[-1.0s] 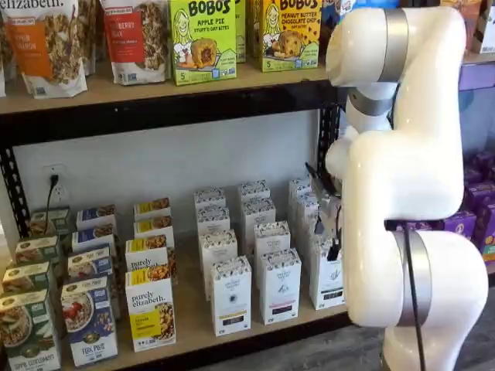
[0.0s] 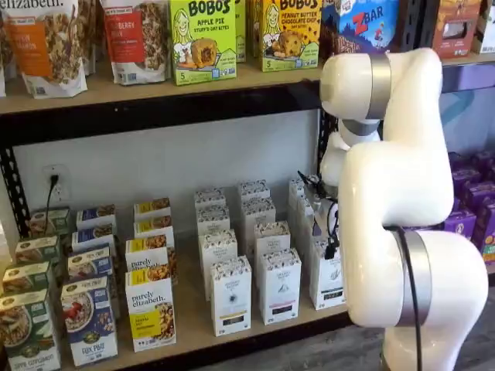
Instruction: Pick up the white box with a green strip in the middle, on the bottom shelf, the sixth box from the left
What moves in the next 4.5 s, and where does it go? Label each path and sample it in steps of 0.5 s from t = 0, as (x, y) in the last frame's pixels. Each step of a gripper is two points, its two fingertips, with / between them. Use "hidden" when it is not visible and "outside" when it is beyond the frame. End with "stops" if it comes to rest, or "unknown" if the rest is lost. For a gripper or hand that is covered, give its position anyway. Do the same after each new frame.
robot gripper: (316, 235)/(353, 230) (315, 242)/(352, 237) (314, 250)/(351, 244) (315, 255)/(349, 249) stops

